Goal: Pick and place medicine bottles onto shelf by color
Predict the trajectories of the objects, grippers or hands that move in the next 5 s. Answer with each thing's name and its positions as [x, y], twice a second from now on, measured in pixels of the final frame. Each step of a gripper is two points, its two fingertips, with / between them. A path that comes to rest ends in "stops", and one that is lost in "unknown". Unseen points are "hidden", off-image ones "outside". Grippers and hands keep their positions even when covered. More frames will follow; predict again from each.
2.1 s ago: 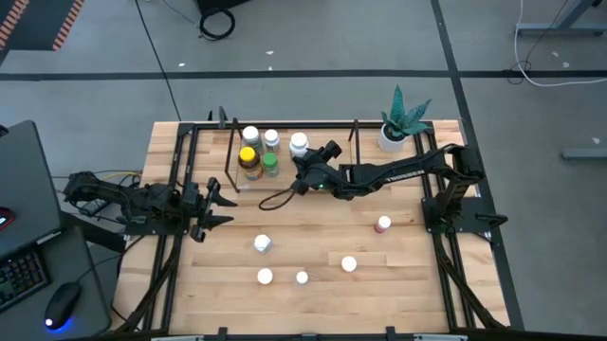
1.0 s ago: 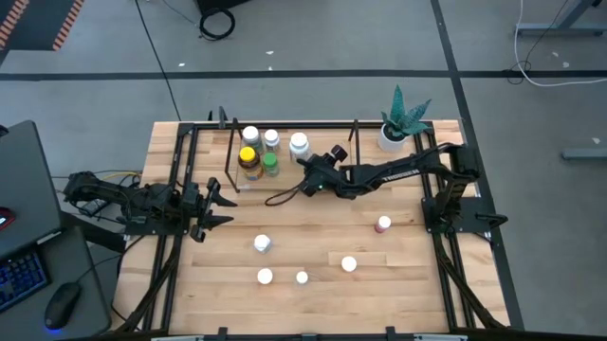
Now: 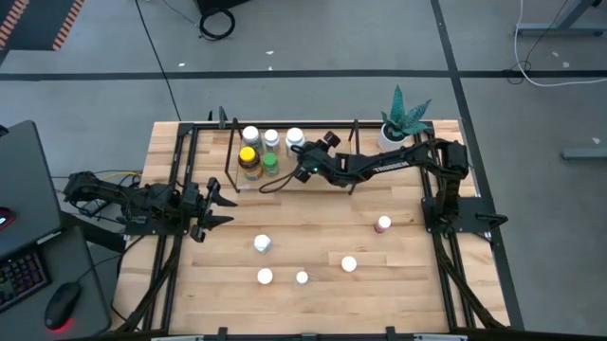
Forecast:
robot's right gripper: [302, 151]/[308, 143] [299, 151]/[305, 143] [307, 137]/[314, 130] [301, 139]/[307, 131] [294, 145]/[300, 136] [283, 206]/[284, 193] [266, 242]/[264, 229] [255, 255]/[249, 239] [259, 255]/[253, 239] stops

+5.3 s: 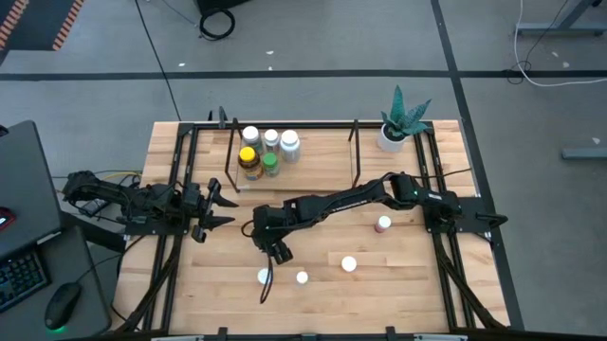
robot's right gripper: [263, 254]/[256, 239] [261, 248]/[256, 237] [270, 227]/[267, 214] [286, 186]/[288, 174] [286, 181]/[289, 169] [285, 180]/[288, 166] [284, 179]/[288, 165] [283, 179]/[289, 161] [282, 175]/[288, 155] [275, 187]/[279, 164] [272, 231]/[270, 207]

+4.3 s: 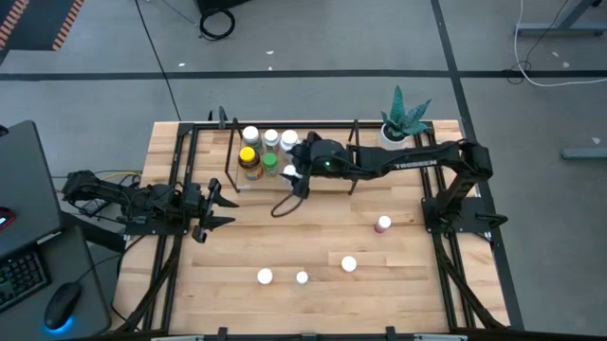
robot's right gripper: [280, 176]/[286, 154] [273, 210]/[274, 185] [263, 262]/[258, 239] [260, 287]/[253, 263] [263, 294]/[255, 269] [266, 294]/[257, 269] [266, 291]/[258, 267] [263, 284]/[257, 265] [260, 273]/[257, 258] [258, 263]/[256, 250] [265, 247]/[264, 233]

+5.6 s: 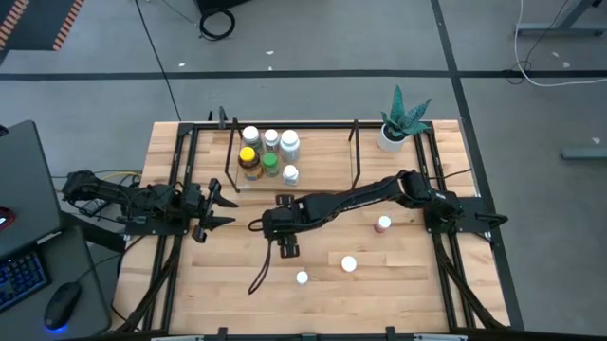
robot's right gripper: [277, 238]/[276, 224] [295, 223]/[296, 210] [301, 172]/[307, 160] [304, 156]/[311, 146] [303, 156]/[310, 147] [304, 156]/[312, 145] [304, 155]/[314, 140] [300, 191]/[306, 172] [310, 240]/[309, 218] [329, 270]/[326, 248] [353, 275]/[353, 252]

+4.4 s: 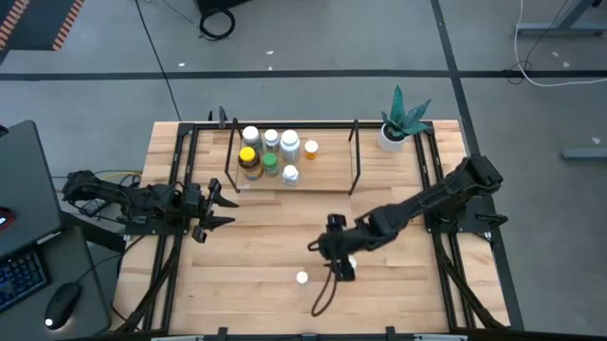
robot's right gripper: [325, 267]/[322, 245] [350, 274]/[349, 252] [351, 279]/[353, 254] [342, 270]/[343, 249] [339, 259]/[341, 245] [335, 256]/[336, 243] [317, 236]/[318, 224] [304, 200]/[306, 188] [302, 189]/[304, 177] [299, 184]/[302, 172] [300, 183]/[303, 170]

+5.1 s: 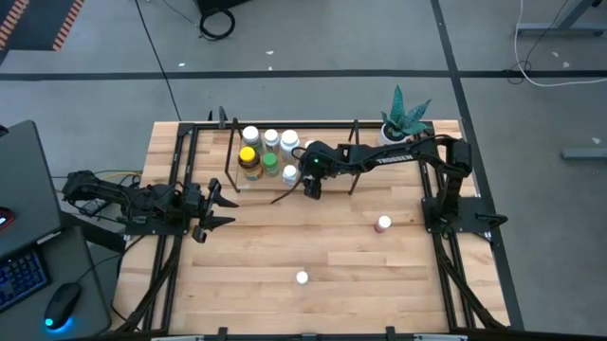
robot's right gripper: [300, 183]/[303, 169] [297, 181]/[301, 161] [290, 226]/[288, 202] [293, 294]/[287, 270] [301, 288]/[297, 268] [299, 282]/[297, 271] [300, 265]/[298, 253] [304, 219]/[303, 207] [314, 164]/[315, 154] [324, 148]/[327, 139] [324, 152]/[326, 144]

